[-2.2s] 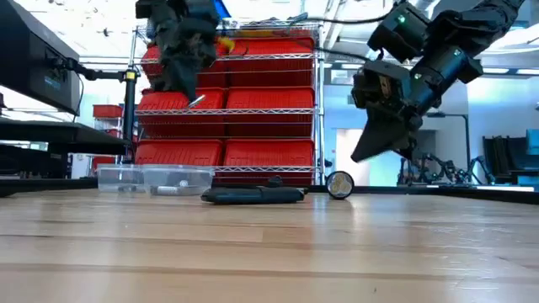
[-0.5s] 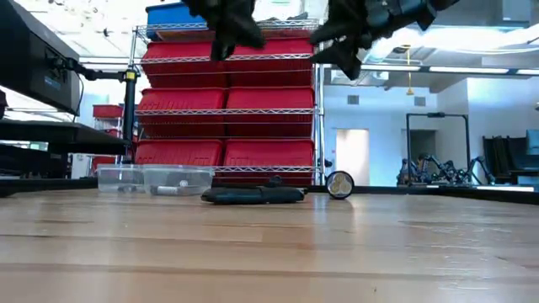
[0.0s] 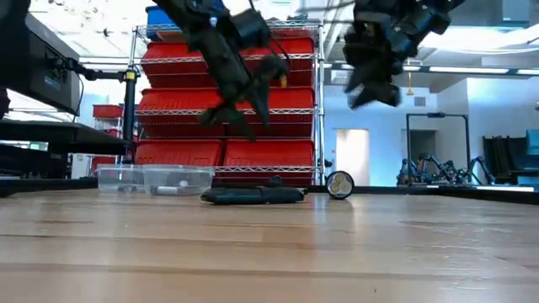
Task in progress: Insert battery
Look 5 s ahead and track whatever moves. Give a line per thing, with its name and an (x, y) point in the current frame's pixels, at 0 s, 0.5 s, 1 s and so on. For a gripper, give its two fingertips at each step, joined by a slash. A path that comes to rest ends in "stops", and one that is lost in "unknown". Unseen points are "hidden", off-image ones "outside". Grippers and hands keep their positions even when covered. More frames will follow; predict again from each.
left gripper: (253, 140)/(267, 125) (252, 190)/(272, 188) (250, 190)/(271, 188) (249, 190)/(270, 188) (248, 190)/(268, 188) (250, 191)/(263, 188) (250, 191)/(258, 189) (264, 189)/(269, 187) (268, 191)/(277, 186) (275, 166)/(283, 162) (281, 142)/(289, 137)
right gripper: (351, 108)/(345, 92) (383, 130)/(373, 120) (383, 129)/(374, 119) (384, 128)/(374, 118) (384, 128)/(375, 117) (384, 128)/(375, 117) (384, 128)/(375, 117) (383, 127)/(375, 117) (383, 126)/(375, 115) (370, 114)/(363, 101) (357, 101)/(352, 86)

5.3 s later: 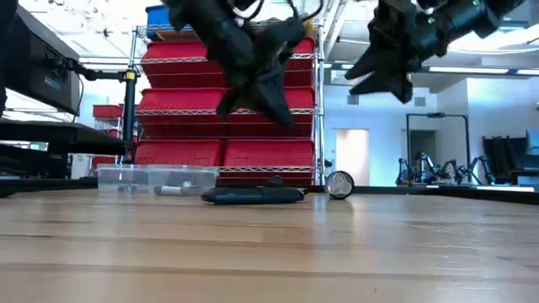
left gripper: (286, 127)/(292, 123) (272, 153)/(277, 149) (279, 136)/(284, 131) (267, 141)/(273, 137) (271, 136)/(276, 132) (269, 136)/(274, 131) (263, 139)/(268, 135) (259, 141)/(264, 137) (257, 142)/(262, 138) (261, 59)/(266, 56) (273, 2)/(278, 0)
right gripper: (349, 93)/(345, 77) (367, 110)/(365, 93) outside outside outside outside outside outside outside outside outside

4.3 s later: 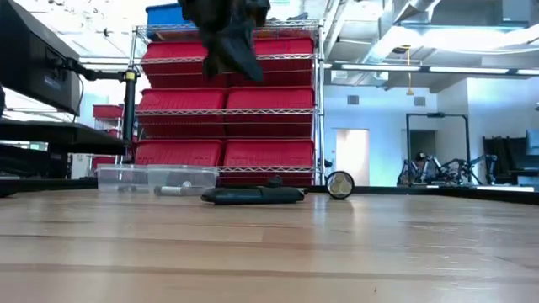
left gripper: (257, 82)/(262, 78) (268, 25)/(273, 22) (226, 13)/(231, 11) (147, 32)/(152, 30) (69, 51)/(74, 48) (114, 91)/(124, 89) (131, 138)/(143, 137) (124, 171)/(136, 171) (124, 172)/(136, 172) (124, 177)/(134, 177) (123, 184)/(133, 184)
right gripper: outside outside outside outside (374, 81)/(375, 65) (374, 83)/(373, 64) (377, 88)/(373, 68) (377, 93)/(372, 74) (380, 94)/(373, 75) (383, 96)/(376, 76) (386, 98)/(379, 79)

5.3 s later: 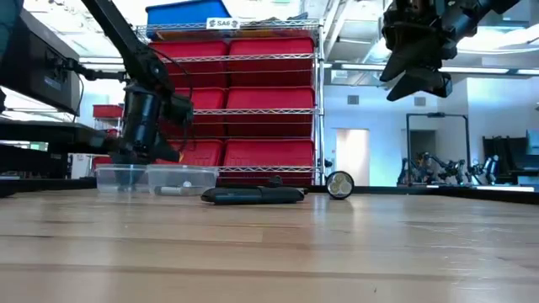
left gripper: (123, 189)/(131, 188) (120, 189)/(130, 188) (118, 189)/(128, 188) (123, 182)/(132, 181) (139, 163)/(145, 163) (144, 157)/(150, 156) (130, 167)/(141, 166) (121, 171)/(134, 170) (114, 178)/(128, 178) (109, 184)/(126, 184) (111, 188)/(124, 188)
right gripper: (388, 99)/(381, 80) (389, 100)/(381, 81) (390, 101)/(381, 81) (390, 101)/(382, 82) (392, 102)/(383, 83) (392, 103)/(384, 84) (393, 103)/(384, 84) (393, 104)/(384, 84) (393, 104)/(385, 85) (395, 106)/(388, 87) (398, 107)/(390, 88)

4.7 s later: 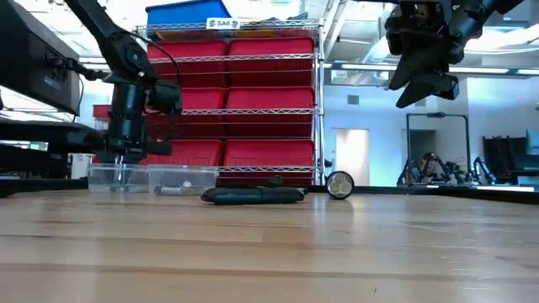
silver battery: (118, 189) (117, 189) (117, 189) (117, 189) (117, 189) (117, 189) (117, 189) (117, 189) (117, 189) (122, 182) (131, 171)
left gripper: (109, 185)/(126, 185) (112, 190)/(123, 189) (114, 190)/(122, 189) (136, 161)/(141, 160) (198, 100)/(203, 98) (187, 107)/(192, 105) (158, 131)/(163, 130) (130, 155)/(134, 154) (121, 174)/(132, 174) (122, 177)/(133, 176) (128, 168)/(137, 167)
right gripper: (398, 107)/(390, 88) (398, 107)/(390, 88) (398, 106)/(390, 88) (406, 111)/(398, 93) (390, 122)/(384, 107) (386, 133)/(380, 118) (384, 145)/(378, 129) (383, 156)/(376, 140) stops

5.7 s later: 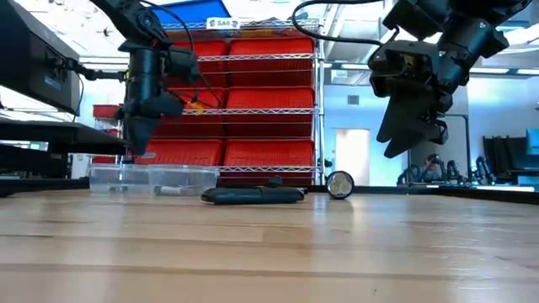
silver battery: (144, 156) (139, 157) (135, 157) (126, 163) (119, 170) (116, 180) (113, 189) (111, 187) (123, 145) (166, 129) (218, 121)
left gripper: (137, 157)/(141, 154) (133, 157)/(137, 155) (129, 158)/(133, 156) (127, 164)/(131, 162) (122, 172)/(128, 170) (114, 182)/(121, 180) (108, 190)/(116, 189) (108, 188)/(114, 187) (125, 149)/(129, 146) (168, 132)/(173, 128) (218, 121)/(222, 117)
right gripper: (387, 157)/(378, 141) (387, 157)/(378, 141) (387, 157)/(378, 141) (387, 157)/(378, 141) (386, 157)/(378, 140) (386, 157)/(378, 140) (386, 157)/(378, 140) (387, 157)/(379, 140) (387, 157)/(380, 140) (358, 162)/(352, 148) (321, 168)/(317, 159)

